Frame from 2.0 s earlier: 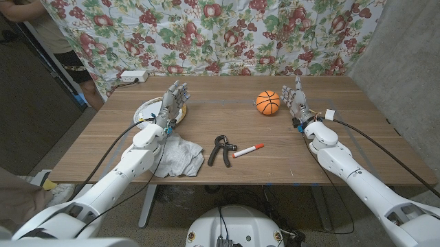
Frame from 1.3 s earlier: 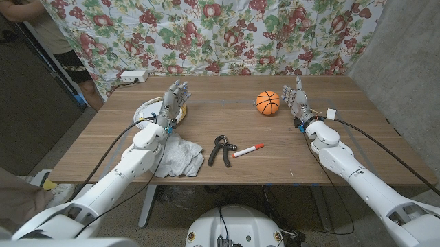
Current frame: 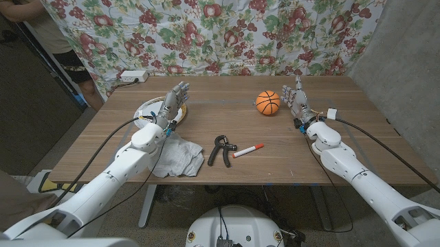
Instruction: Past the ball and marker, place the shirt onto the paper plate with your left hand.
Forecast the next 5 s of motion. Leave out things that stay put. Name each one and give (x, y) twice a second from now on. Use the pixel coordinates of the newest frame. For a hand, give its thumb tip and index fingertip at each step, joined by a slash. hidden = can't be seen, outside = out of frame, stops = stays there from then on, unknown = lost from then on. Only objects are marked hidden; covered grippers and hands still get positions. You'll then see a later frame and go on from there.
left robot hand: (183, 82)/(188, 84) (186, 82)/(191, 83) (188, 82)/(194, 82) (190, 83)/(193, 83) (190, 84)/(193, 84) (191, 85)/(193, 86) (192, 86)/(193, 87) (194, 87)/(193, 87) (196, 88)/(193, 88) (197, 92)/(192, 90) (197, 95)/(192, 93)
right robot hand: (298, 76)/(284, 86) (299, 78)/(285, 87) (300, 79)/(287, 89) (303, 80)/(288, 89) (305, 81)/(290, 90) (306, 81)/(292, 89) (309, 80)/(295, 88) (311, 80)/(296, 88) stops

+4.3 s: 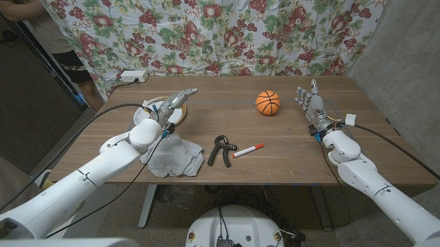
left robot hand: (197, 90)/(192, 89) (197, 94)/(192, 92) (197, 96)/(192, 94) (197, 99)/(191, 95) (197, 101)/(190, 97) (199, 104)/(192, 99) (199, 108)/(192, 102) (199, 111)/(194, 105) (200, 113)/(195, 106) stops

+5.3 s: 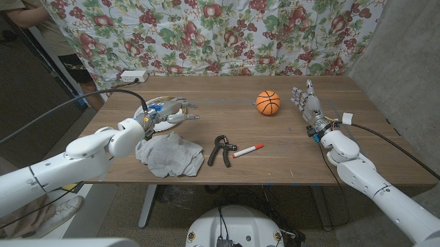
left robot hand: (199, 117)/(197, 106) (198, 120)/(197, 108) (199, 124)/(197, 111) (199, 127)/(198, 113) (198, 129)/(197, 115) (195, 130)/(194, 116) (193, 131)/(193, 115) (191, 134)/(192, 117) (189, 137)/(191, 120) (188, 140)/(190, 122) (188, 142)/(189, 124)

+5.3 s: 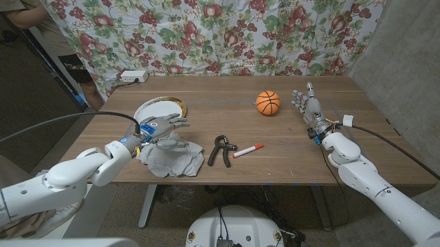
left robot hand: (188, 144)/(189, 125) (186, 145)/(188, 122) (184, 146)/(188, 121) (183, 150)/(186, 124) (182, 153)/(185, 127) (182, 156)/(184, 130) (181, 159)/(184, 133) (180, 160)/(182, 134) (179, 162)/(181, 136) (178, 163)/(178, 138) (177, 165)/(176, 139)

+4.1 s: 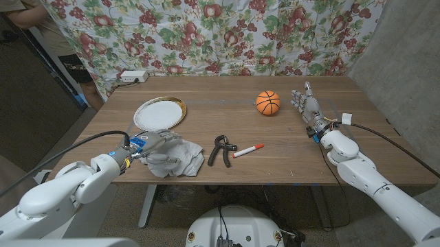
left robot hand: (179, 162)/(180, 137) (178, 163)/(178, 138) (177, 165)/(176, 140) (176, 166)/(175, 141) (177, 166)/(176, 143) (177, 166)/(177, 143) (177, 166)/(177, 144) (176, 166)/(177, 146) (176, 167)/(176, 148) (173, 167)/(174, 151) (170, 167)/(172, 155)

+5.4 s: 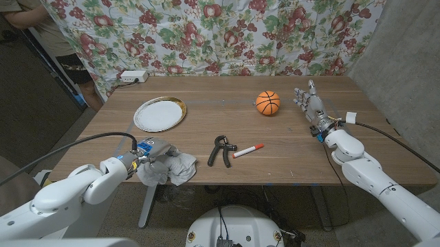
crumpled light grey shirt: (167, 165) (167, 166) (167, 162) (169, 157) (170, 151) (172, 145) (172, 141) (168, 137) (165, 131) (163, 126) (162, 121)
left robot hand: (169, 167)/(171, 157) (169, 167)/(171, 158) (170, 162)/(172, 153) (172, 156)/(174, 147) (173, 150)/(175, 141) (174, 144)/(176, 135) (173, 139)/(175, 130) (170, 135)/(172, 126) (166, 129)/(168, 120) (165, 124)/(167, 115) (163, 119)/(165, 110)
right robot hand: (311, 80)/(296, 89) (311, 81)/(296, 90) (312, 80)/(297, 89) (313, 79)/(297, 88) (313, 79)/(298, 88) (315, 79)/(299, 88) (318, 79)/(301, 87) stops

